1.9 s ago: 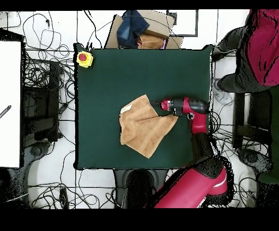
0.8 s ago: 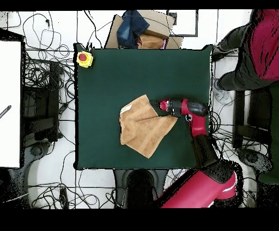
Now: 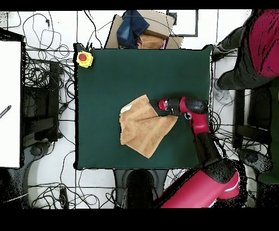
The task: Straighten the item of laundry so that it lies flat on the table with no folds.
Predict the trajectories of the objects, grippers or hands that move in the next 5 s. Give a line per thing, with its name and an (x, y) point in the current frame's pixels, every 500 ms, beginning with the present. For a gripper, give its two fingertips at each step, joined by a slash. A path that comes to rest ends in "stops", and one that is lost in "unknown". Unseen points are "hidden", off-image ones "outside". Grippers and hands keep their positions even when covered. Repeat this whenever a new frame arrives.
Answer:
gripper: (150, 102)/(150, 102) (150, 103)/(150, 103) (150, 103)/(150, 103) (150, 103)/(150, 103) (151, 103)/(151, 103) (153, 103)/(153, 103) (154, 102)/(154, 102) (153, 102)/(153, 102) (155, 101)/(155, 101) (178, 108)/(178, 108) (192, 112)/(192, 112)

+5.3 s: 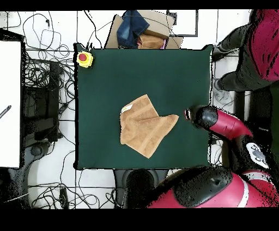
gripper: (194, 111)/(194, 111) (194, 122)/(194, 122) (189, 132)/(189, 132) (189, 133)/(189, 133) (192, 138)/(199, 136) (195, 140)/(202, 139) (186, 137)/(193, 135) (172, 125)/(179, 124) (167, 122)/(173, 123) stops

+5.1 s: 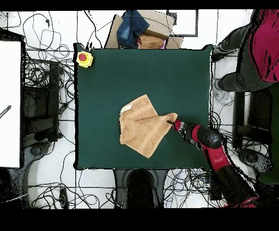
tan towel: (144, 126) (144, 126) (144, 126) (144, 126) (143, 125) (142, 125) (139, 127) (135, 131) (131, 134) (128, 136) (127, 140)
gripper: (169, 121)/(173, 123) (168, 120)/(172, 122) (167, 120)/(171, 122) (166, 120)/(171, 122) (165, 119)/(165, 119) (164, 118)/(164, 118) (162, 121)/(162, 121) (157, 132)/(157, 132) (154, 139)/(154, 139) (149, 146)/(149, 146) (144, 160)/(144, 160)

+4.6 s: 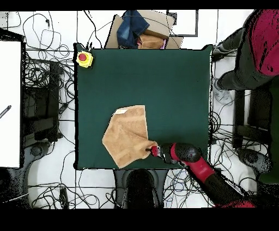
tan towel: (127, 136) (128, 142) (128, 146) (128, 150) stops
gripper: (147, 151)/(147, 151) (143, 164)/(143, 164) (141, 168)/(141, 168) (140, 170)/(140, 170) (140, 172)/(142, 171) (140, 174)/(146, 171) (143, 174)/(148, 172) (152, 172)/(158, 169) (160, 173)/(166, 171) (166, 168)/(173, 166) (167, 160)/(174, 157)

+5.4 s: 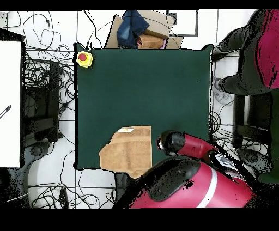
gripper: (162, 143)/(169, 141) (161, 132)/(168, 131) (156, 126)/(164, 126) (148, 123)/(156, 123) (138, 125)/(146, 125) (141, 131)/(148, 131) (142, 133)/(149, 133) stops

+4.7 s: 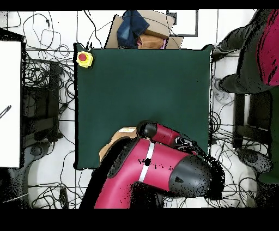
tan towel: (129, 152) (129, 152) (129, 152) (131, 152) (132, 154) (133, 153) (134, 153) stops
gripper: (144, 134)/(149, 133) (144, 134)/(149, 133) (144, 134)/(149, 133) (149, 135)/(150, 135) (154, 141)/(154, 141) (155, 137)/(155, 137) (156, 135)/(156, 135) stops

